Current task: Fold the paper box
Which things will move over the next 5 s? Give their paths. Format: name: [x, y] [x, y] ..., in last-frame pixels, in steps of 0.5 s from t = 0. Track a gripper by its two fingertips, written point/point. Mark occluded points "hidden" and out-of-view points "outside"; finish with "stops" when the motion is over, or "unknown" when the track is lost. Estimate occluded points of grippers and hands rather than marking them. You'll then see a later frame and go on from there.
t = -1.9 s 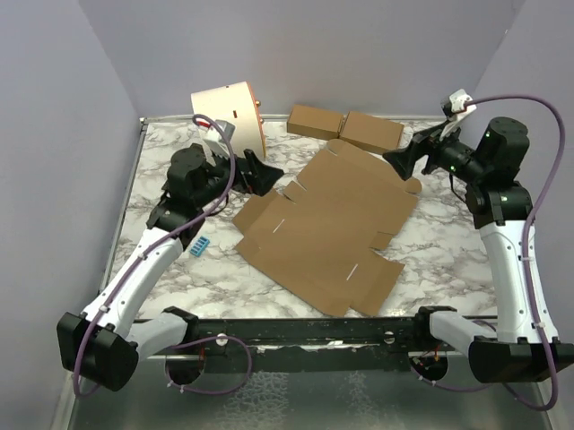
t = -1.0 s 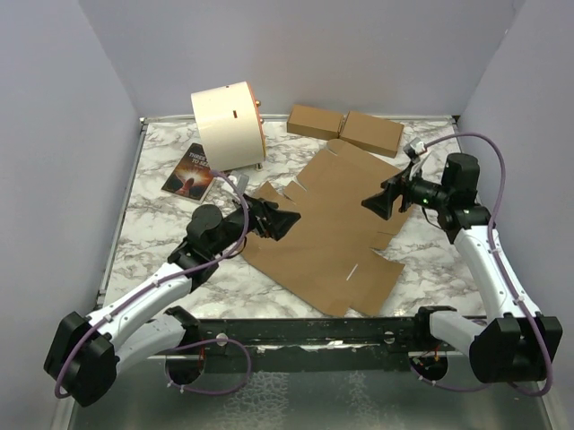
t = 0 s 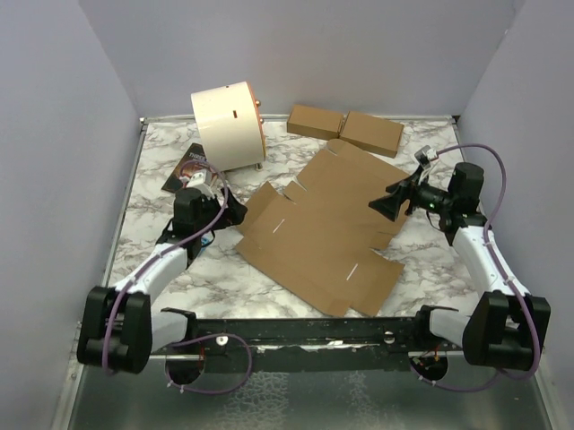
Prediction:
brown cardboard box blank: [326, 228] [326, 228] [326, 228] [326, 227] [331, 227] [333, 227] [333, 227] [333, 227] [342, 221] [349, 211] [352, 203]
robot's left gripper: [224, 212]/[247, 208] [235, 213]/[253, 212] [242, 210]/[255, 211] [254, 209]/[255, 209] [261, 209]/[262, 209] [261, 204]/[262, 204] [261, 202]/[261, 203] [265, 203]/[265, 203] [268, 204]/[269, 205] [247, 193]/[270, 200] [249, 184]/[269, 189]
robot's right gripper: [371, 202]/[386, 188] [369, 204]/[383, 192] [370, 204]/[385, 192] [370, 204]/[386, 191] [380, 199]/[397, 189] [409, 189]/[427, 187] [411, 202]/[419, 214] [404, 210]/[405, 223] [403, 206]/[403, 208] [412, 189]/[412, 190] [414, 185]/[414, 185]

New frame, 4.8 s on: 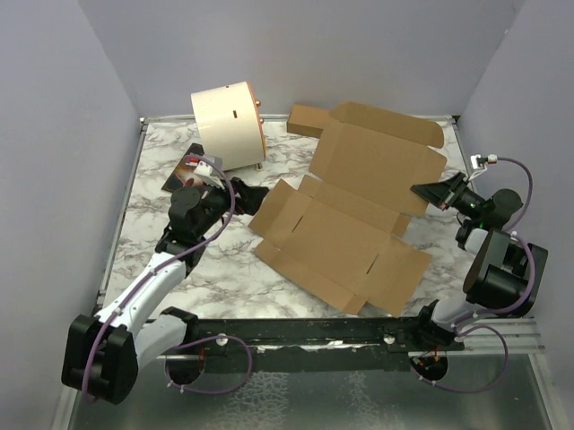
brown cardboard box blank: [352, 205] [352, 200] [353, 195] [354, 192] [353, 193] [350, 193] [350, 188] [350, 176] [350, 159] [349, 154] [347, 154]
robot's left gripper: [246, 183]/[267, 188] [258, 181]/[276, 186] [266, 140]/[280, 152] [287, 125]/[295, 140] [298, 138]/[298, 138] [296, 148]/[296, 149] [296, 145]/[296, 146] [289, 134]/[289, 139] [230, 142]/[247, 155] [248, 176]/[267, 187] [264, 173]/[264, 173]
robot's right gripper: [413, 186]/[414, 186] [411, 178]/[411, 178] [410, 168]/[410, 167] [406, 168]/[406, 167] [407, 161]/[408, 159] [408, 155]/[413, 135] [399, 145]/[403, 133] [400, 139]/[400, 138] [404, 122]/[405, 121] [403, 128]/[404, 127] [401, 135]/[401, 134]

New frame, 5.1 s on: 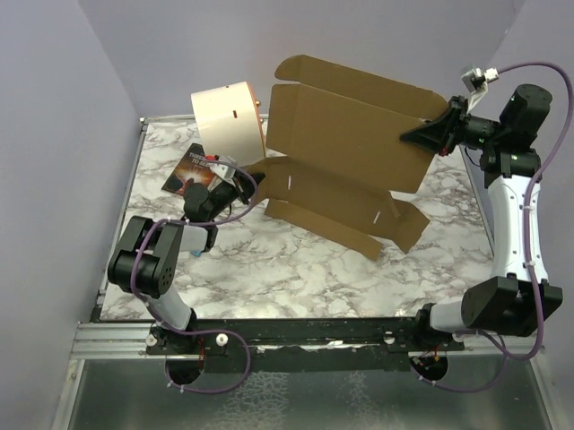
brown cardboard box blank: [346, 154] [343, 163] [340, 165] [340, 167] [339, 180] [338, 184] [340, 173] [342, 166] stops
robot's left gripper: [263, 172]/[264, 173] [262, 166]/[264, 168] [226, 168]/[242, 168] [283, 205]/[293, 197] [301, 209]/[309, 195] [304, 203]/[306, 198] [308, 193]/[309, 190] [323, 203]/[326, 195] [341, 195]/[342, 194] [341, 193]/[342, 192] [309, 185]/[312, 179]
robot's right gripper: [400, 136]/[400, 135] [393, 153]/[393, 153] [392, 149]/[392, 149] [391, 155]/[391, 155] [386, 181]/[386, 180] [386, 183]/[386, 183] [391, 177]/[391, 176] [389, 173]/[389, 173] stops

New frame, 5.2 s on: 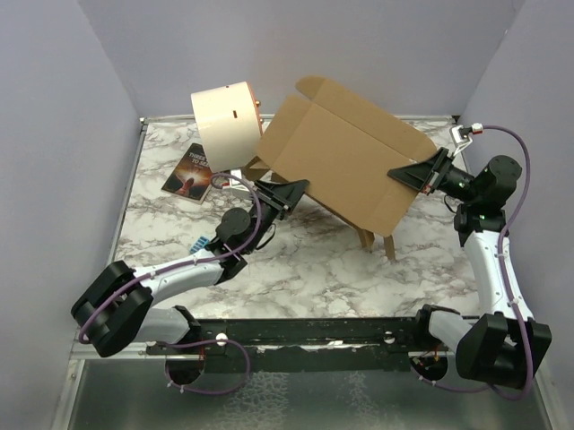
brown cardboard box blank: [341, 163] [346, 160] [351, 156] [354, 158] [350, 172] [349, 178] [349, 177] [354, 162] [364, 126] [373, 97] [371, 95]
robot's left gripper: [305, 184]/[306, 180] [306, 181]/[306, 180] [281, 191]/[294, 191] [242, 202]/[267, 208] [242, 203]/[261, 206] [245, 201]/[260, 204] [235, 203]/[253, 202] [241, 237]/[246, 236] [229, 217]/[243, 215] [231, 188]/[239, 185] [262, 183]/[269, 182]
robot's right gripper: [389, 172]/[389, 172] [389, 172]/[390, 172] [404, 148]/[404, 148] [412, 135]/[412, 135] [407, 146]/[407, 146] [406, 151]/[406, 151] [407, 147]/[407, 147] [408, 143]/[408, 143] [428, 101]/[428, 100] [444, 69]/[444, 68] [445, 69]/[445, 68]

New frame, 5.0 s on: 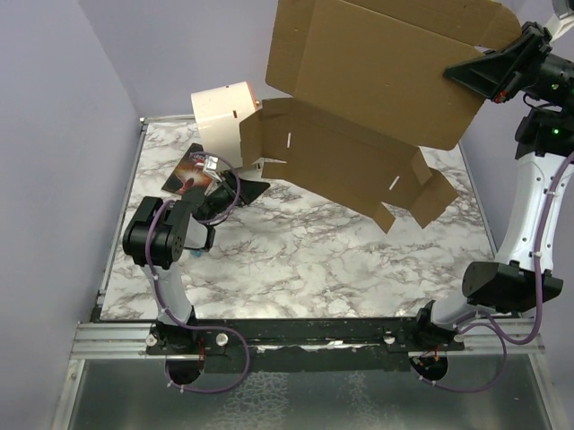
robot's left gripper: [261, 183]/[267, 182] [258, 185]/[264, 183] [253, 171]/[256, 167] [261, 162]/[262, 159] [262, 178]/[262, 178] [256, 183]/[256, 183] [251, 190]/[251, 190] [256, 194]/[255, 196] [237, 189]/[238, 187] [246, 172]/[246, 168] [259, 171]/[260, 168]

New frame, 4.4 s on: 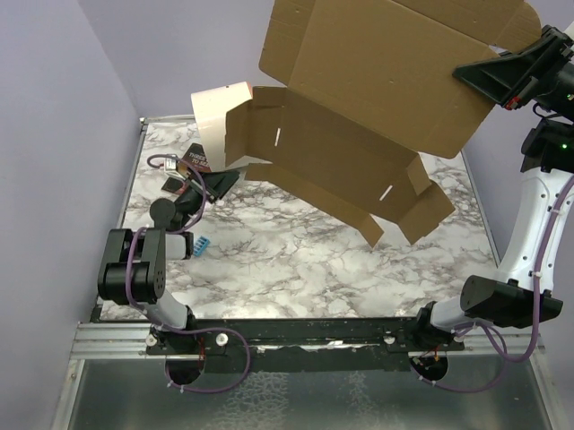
brown cardboard box blank: [369, 94] [372, 92] [375, 90] [378, 88] [378, 88] [378, 85] [377, 83] [371, 82] [367, 85] [373, 97] [374, 141]
robot's left gripper: [237, 173]/[238, 170] [258, 170]/[258, 167] [268, 169]/[269, 168] [277, 170]/[278, 171] [278, 169]/[278, 169] [273, 162]/[276, 167] [266, 152]/[271, 160] [265, 157]/[265, 159] [263, 159]/[263, 160] [231, 183]/[234, 181] [206, 144]/[217, 151]
robot's right gripper: [455, 67]/[455, 67] [455, 68]/[455, 67] [455, 68]/[455, 68] [456, 68]/[455, 67] [456, 67]/[456, 67] [459, 63]/[459, 62] [464, 57]/[464, 57] [464, 59]/[464, 59] [463, 61]/[463, 61] [457, 69]/[457, 68] [431, 134]/[432, 132]

